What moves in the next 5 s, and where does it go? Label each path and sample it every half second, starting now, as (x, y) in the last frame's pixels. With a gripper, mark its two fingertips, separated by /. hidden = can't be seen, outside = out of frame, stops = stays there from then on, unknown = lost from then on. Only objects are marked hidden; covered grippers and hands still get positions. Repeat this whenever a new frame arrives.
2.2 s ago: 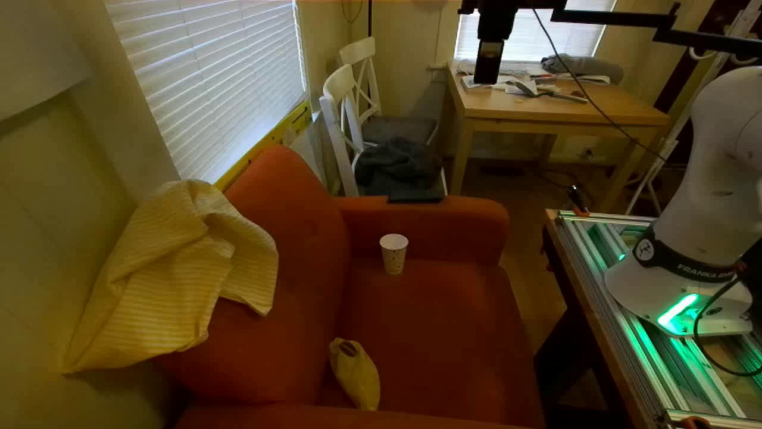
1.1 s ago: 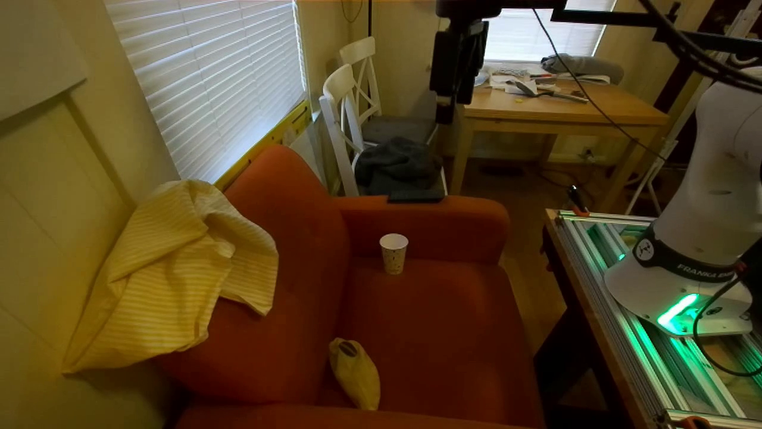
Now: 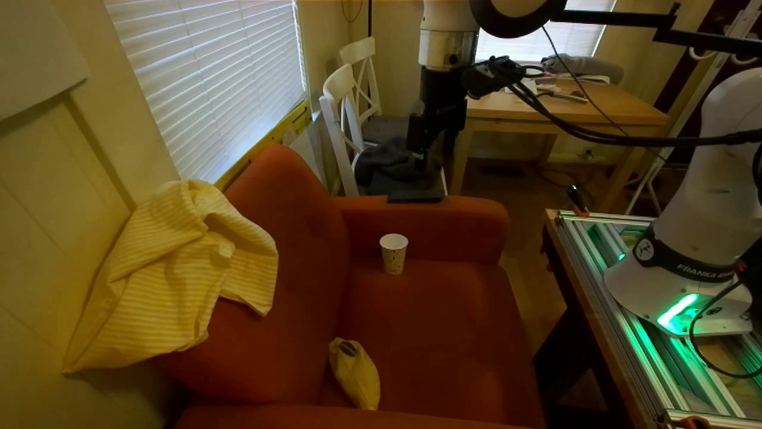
gripper: (445, 154)/(420, 169) (445, 154)/(420, 170) (436, 163)/(411, 174) (422, 183)/(399, 192) (419, 192)/(396, 201) (420, 195)/(397, 204) (412, 213)/(390, 225) (401, 224)/(381, 237) (397, 229)/(379, 244) (396, 233)/(378, 248) (398, 236)/(381, 251)

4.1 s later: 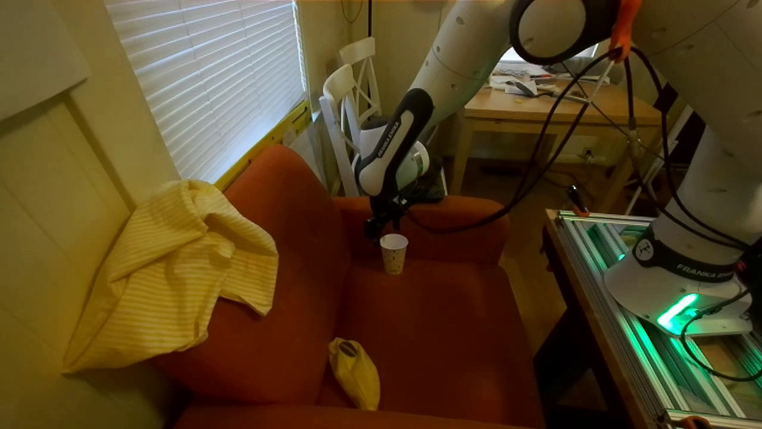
white patterned paper cup: (394, 253) (395, 253) (395, 253) (396, 252) (394, 249) (382, 246) (375, 251) (368, 256) (363, 265) (359, 275) (352, 288)
gripper: (397, 230)/(379, 245) (396, 234)/(378, 249) (399, 238)/(384, 251) (396, 246)/(390, 251) (389, 249)/(388, 250) (378, 247)/(378, 248) (375, 249)/(375, 249) (371, 255)/(371, 256) (369, 272)/(369, 273) (369, 270)/(369, 271) (359, 288)/(360, 289)

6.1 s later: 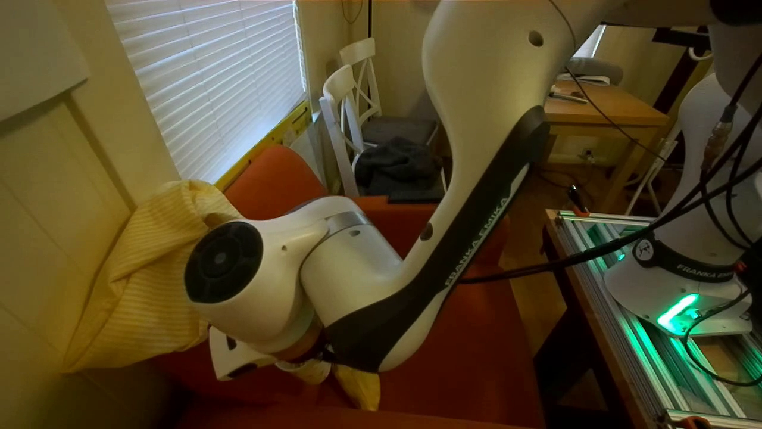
white patterned paper cup: (308, 357) (286, 389) hidden hidden hidden hidden hidden hidden hidden hidden hidden
gripper: (318, 352)/(319, 352) (301, 379)/(303, 380) (289, 396)/(291, 396) (276, 408)/(278, 408) (255, 422)/(257, 422) outside outside outside outside outside outside

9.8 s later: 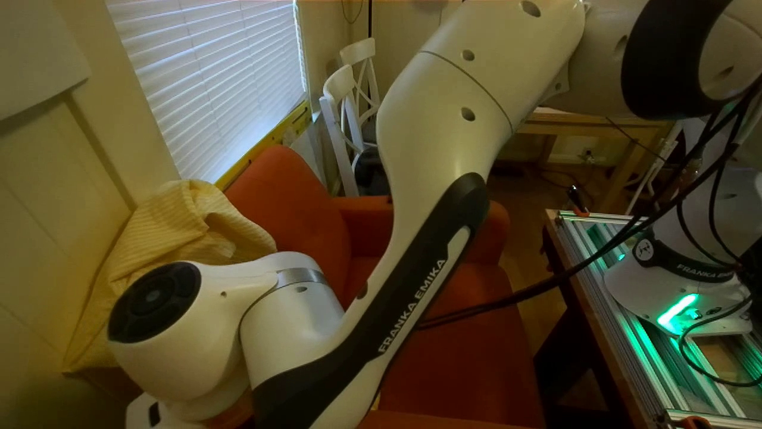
gripper: outside outside (235, 425)/outside (228, 413)/(286, 427) (225, 409)/(285, 423) (221, 415)/(285, 420) outside/(276, 413) outside outside outside outside

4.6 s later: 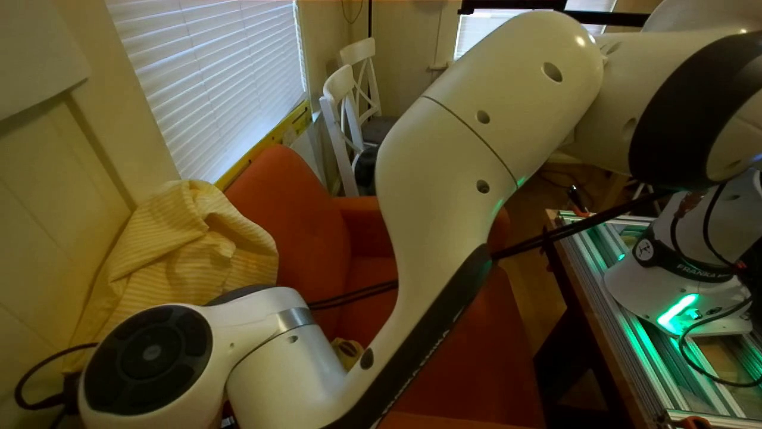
white patterned paper cup: hidden hidden (215, 424) (218, 420) (218, 416) stops
gripper: outside (205, 427)/(207, 427) (233, 403)/(235, 403) (241, 400)/(243, 399) (243, 397)/(244, 398) (240, 395)/(242, 396) (241, 392)/(242, 393) (244, 393)/(246, 394) (240, 384)/(266, 393) (225, 381)/(272, 398) (224, 384)/(272, 402)

